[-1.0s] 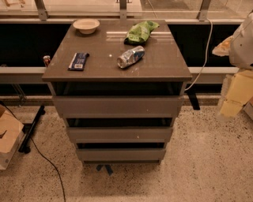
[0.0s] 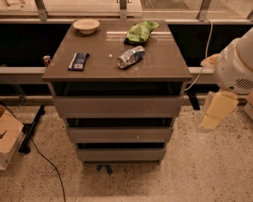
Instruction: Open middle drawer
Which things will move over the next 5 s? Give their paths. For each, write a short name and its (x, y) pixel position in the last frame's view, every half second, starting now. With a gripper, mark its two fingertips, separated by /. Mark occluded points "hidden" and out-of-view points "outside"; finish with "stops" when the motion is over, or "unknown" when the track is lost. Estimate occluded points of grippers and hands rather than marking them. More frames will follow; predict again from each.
robot gripper: (201, 64)/(203, 130) (191, 75)/(189, 135) (188, 83)/(183, 137) (183, 89)/(173, 139) (178, 95)/(164, 141) (175, 103)/(158, 144) (174, 109)/(155, 146) (172, 114)/(152, 148) (167, 121)/(148, 151) (161, 123)/(144, 151) (155, 124)/(139, 150)

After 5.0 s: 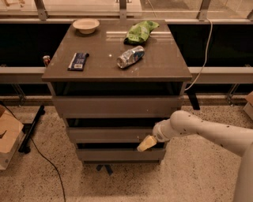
grey drawer: (120, 131) (120, 131) (120, 131) (120, 132) (119, 134) (119, 136) (119, 137) (119, 137) (119, 137) (119, 137) (119, 141)
robot gripper: (155, 124)/(139, 150) (151, 124)/(136, 148) (151, 125)/(138, 143) (151, 126)/(142, 138) (150, 128)/(143, 138) (149, 129)/(141, 143) (150, 127)/(136, 149) (150, 128)/(138, 152) (151, 130)/(141, 155) (149, 134)/(144, 158) (148, 142)/(147, 153)

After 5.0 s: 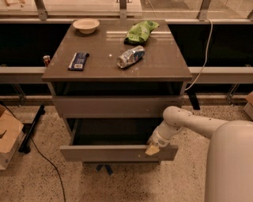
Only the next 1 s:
grey drawer: (119, 141) (119, 146) (119, 151)
robot gripper: (148, 142)/(147, 153) (150, 152)/(147, 166) (153, 160)/(144, 185)

